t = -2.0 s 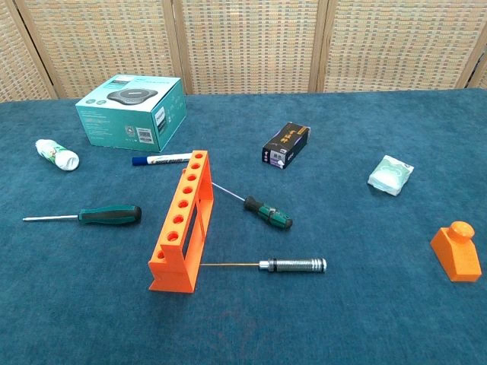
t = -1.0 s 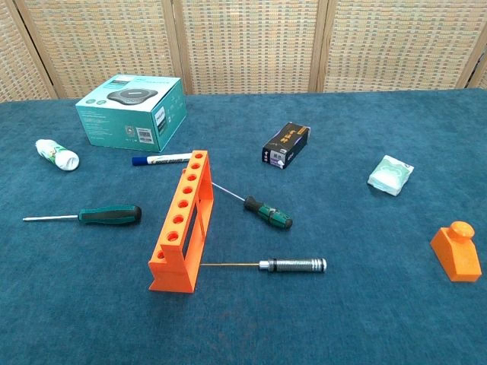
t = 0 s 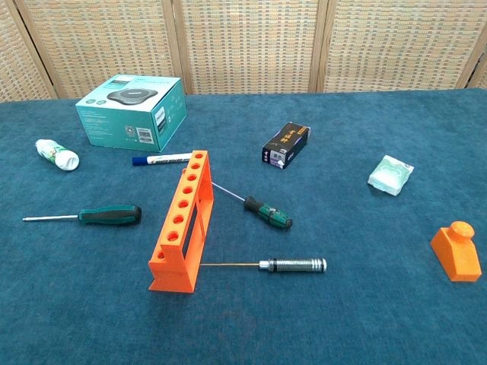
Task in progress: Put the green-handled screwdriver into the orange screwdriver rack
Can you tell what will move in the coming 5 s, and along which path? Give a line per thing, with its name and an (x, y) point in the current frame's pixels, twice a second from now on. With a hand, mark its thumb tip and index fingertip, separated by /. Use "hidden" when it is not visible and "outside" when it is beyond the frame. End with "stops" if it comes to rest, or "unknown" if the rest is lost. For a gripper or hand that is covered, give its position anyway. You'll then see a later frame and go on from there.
large green and black screwdriver: (88, 215) (88, 215) (88, 215) (88, 215) (88, 215) (88, 215) (88, 217) (95, 192) (112, 131) (129, 76) (162, 74)
five-fingered robot hand: outside (43, 205)/(65, 153) (78, 221)/(94, 181) (90, 222)/(104, 189) (101, 221)/(113, 191) (111, 226)/(119, 199) (117, 230)/(122, 210) (117, 199)/(117, 175) (119, 129)/(110, 96) (133, 61)/(113, 26) (169, 50)/(151, 22)

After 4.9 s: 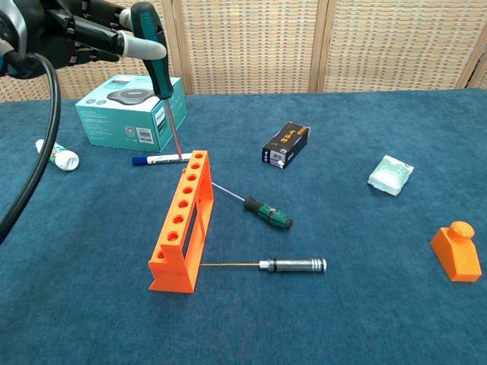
large green and black screwdriver: (158, 76) (179, 65) (182, 79) (181, 94) (183, 119) (183, 141) (184, 153) (187, 151) (190, 148) stops
five-fingered robot hand: (164, 52)/(146, 24) (187, 41)/(169, 14) (192, 55)/(173, 28) (189, 71)/(172, 45) (187, 101)/(172, 73) (184, 127)/(170, 99) (184, 140)/(171, 113) (188, 138)/(175, 111) (189, 128)/(182, 102) (173, 96)/(173, 75) (119, 36)/(123, 12)

